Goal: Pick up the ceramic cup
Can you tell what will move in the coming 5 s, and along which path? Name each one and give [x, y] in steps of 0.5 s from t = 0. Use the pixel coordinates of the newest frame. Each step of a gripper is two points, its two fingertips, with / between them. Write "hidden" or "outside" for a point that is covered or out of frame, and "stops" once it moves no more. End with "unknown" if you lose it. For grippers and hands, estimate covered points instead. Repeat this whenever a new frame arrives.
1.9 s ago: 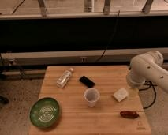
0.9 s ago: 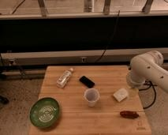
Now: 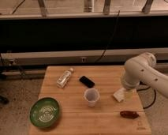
robot's right gripper: [125, 99]/[118, 80] [120, 102]/[112, 83] [115, 104]/[106, 85] [110, 105]/[99, 87] [105, 107]/[93, 89] [104, 107]/[91, 91] [102, 108]/[89, 92] stops

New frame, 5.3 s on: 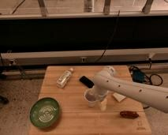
translucent plastic cup: [92, 97] [92, 97] [92, 97] [92, 97] [92, 97] [92, 97] [92, 97] [92, 97] [94, 97] [96, 96] [96, 94]
robot's right gripper: [101, 108]/[89, 93] [102, 108]/[89, 93] [102, 108]/[89, 94] [102, 108]/[90, 94] [102, 108]/[90, 94] [103, 108]/[90, 94] [102, 107]/[91, 95] [102, 106]/[92, 96] [99, 101]/[96, 99] [99, 98]/[98, 97] [100, 96]/[99, 94]

